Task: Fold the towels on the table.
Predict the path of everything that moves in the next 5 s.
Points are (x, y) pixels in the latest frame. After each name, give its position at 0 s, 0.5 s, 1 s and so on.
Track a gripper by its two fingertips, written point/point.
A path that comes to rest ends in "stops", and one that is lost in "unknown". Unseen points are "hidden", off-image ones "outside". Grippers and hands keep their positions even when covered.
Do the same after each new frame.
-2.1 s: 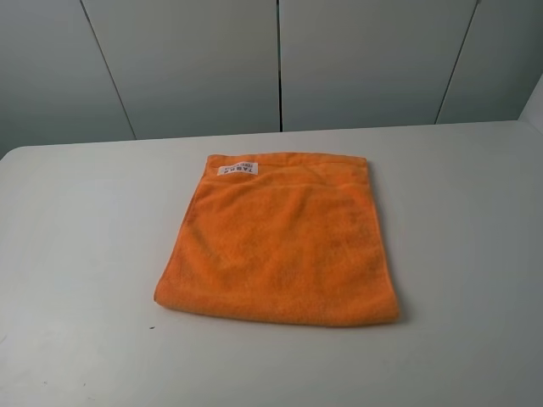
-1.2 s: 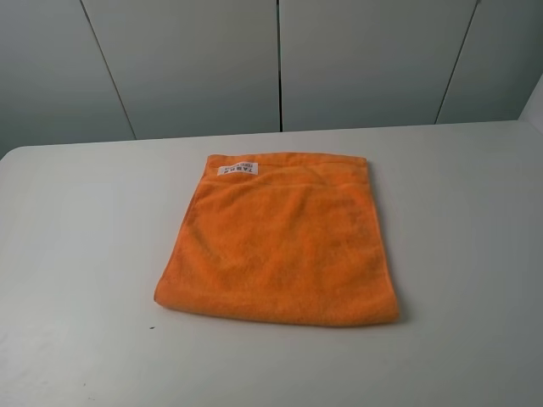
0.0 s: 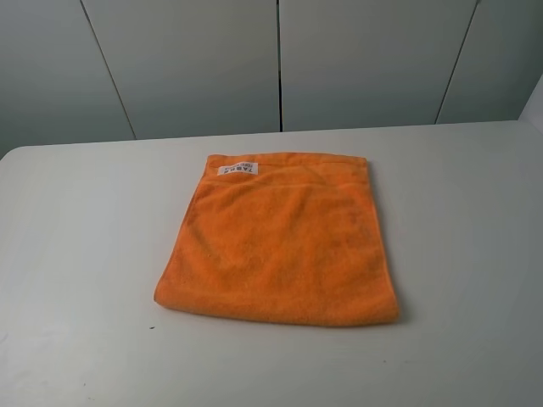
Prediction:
left gripper: outside outside outside outside outside (139, 290)/(153, 219) (145, 295)/(161, 224) (156, 300)/(173, 232) (174, 296)/(182, 231) (176, 304)/(185, 240) (175, 311)/(185, 246)
right gripper: outside outside outside outside outside (400, 343)/(397, 263) (387, 345)/(382, 265) (369, 347)/(361, 269) (375, 347)/(362, 274) stops

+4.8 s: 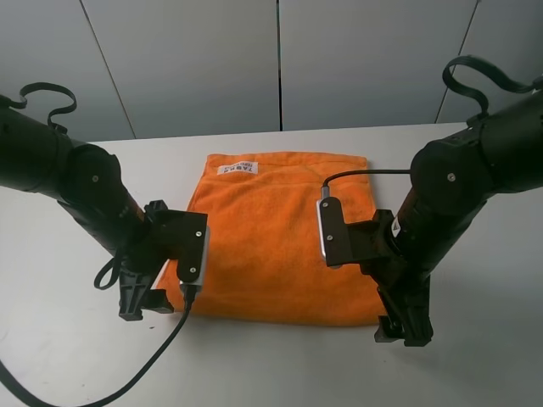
orange towel: (280, 240) (280, 240) (280, 240) (279, 241) (279, 241) (279, 241) (280, 240) (281, 240) (283, 233) (287, 214) (290, 198)
left gripper: (174, 311)/(184, 247) (178, 310)/(187, 245) (180, 319)/(189, 255) (175, 319)/(184, 256) (173, 319)/(182, 257) (174, 318)/(182, 259) (174, 310)/(180, 266) (175, 298)/(179, 275) (173, 277)/(174, 268) (164, 235)/(165, 227) (167, 200)/(166, 192)
right gripper: (375, 340)/(361, 271) (377, 351)/(361, 284) (375, 351)/(359, 283) (372, 351)/(357, 282) (376, 352)/(359, 284) (378, 352)/(361, 285) (374, 339)/(361, 289) (367, 321)/(362, 295) (366, 295)/(365, 284) (376, 251)/(375, 241) (381, 191)/(381, 182)

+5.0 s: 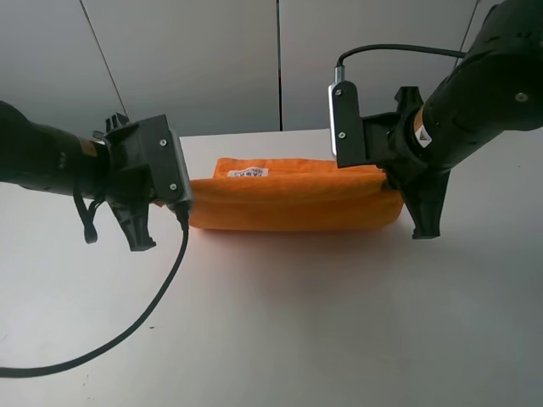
orange towel: (290, 197) (289, 177) (287, 182) (286, 186) (283, 190) stops
left gripper: (167, 197)/(166, 189) (179, 155)/(177, 148) (191, 154)/(189, 148) (199, 156)/(197, 150) (203, 160)/(201, 154) (205, 163)/(202, 157) (204, 162)/(192, 138) (202, 153)/(175, 113) (202, 157)/(171, 136) (191, 172)/(155, 168) (198, 187)/(158, 182)
right gripper: (382, 186)/(381, 177) (383, 159)/(382, 151) (374, 159)/(373, 152) (367, 163)/(366, 156) (363, 173)/(363, 166) (361, 181)/(361, 174) (369, 193)/(364, 166) (375, 192)/(367, 162) (368, 182)/(357, 164) (383, 178)/(340, 170) (381, 181)/(324, 172)

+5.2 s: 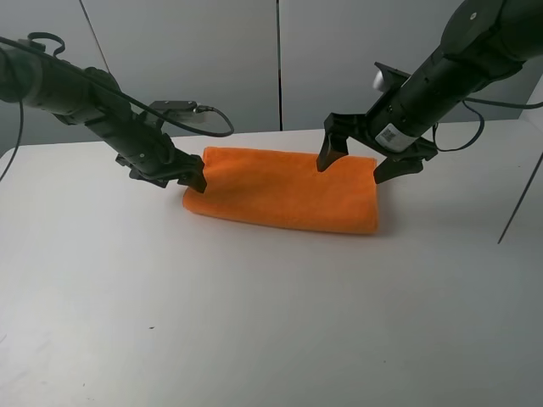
orange towel: (283, 191) (282, 192) (281, 194) (281, 194) (281, 194) (279, 194) (277, 193) (274, 192) (271, 191) (262, 188) (240, 185)
left gripper: (204, 192)/(165, 187) (204, 211)/(167, 206) (202, 218)/(166, 212) stops
right gripper: (376, 183)/(319, 171) (374, 178)/(318, 163) (383, 200)/(328, 186) (392, 206)/(339, 192) (382, 212)/(333, 196) (366, 205)/(324, 189) (352, 198)/(321, 186) (339, 191)/(320, 184) (332, 187)/(325, 184) (314, 172)/(309, 168) (261, 161)/(256, 158)

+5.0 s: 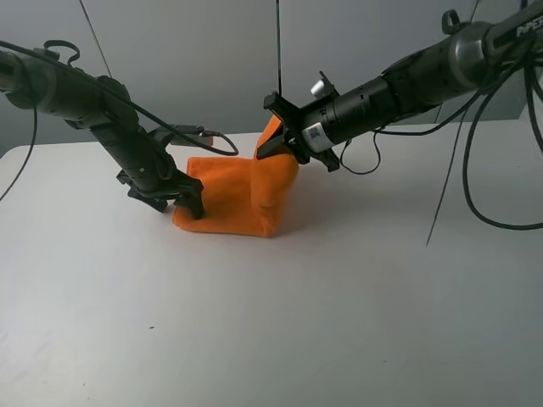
orange towel: (240, 185) (233, 186) (231, 187) (230, 190) stops
left gripper: (199, 220)/(163, 212) (199, 220)/(163, 212) (199, 219)/(163, 212) (199, 218)/(163, 211) (182, 168)/(142, 161) (156, 61)/(105, 59) (144, 30)/(92, 30) (131, 14)/(76, 16) (120, 1)/(63, 5) outside outside
right gripper: (261, 161)/(256, 158) (237, 173)/(233, 170) (230, 173)/(226, 170) (232, 184)/(227, 181) (231, 185)/(227, 182) (235, 189)/(198, 155) (212, 188)/(166, 153) (202, 191)/(150, 159) (213, 184)/(158, 155) (328, 114)/(273, 92) (479, 80)/(401, 75)

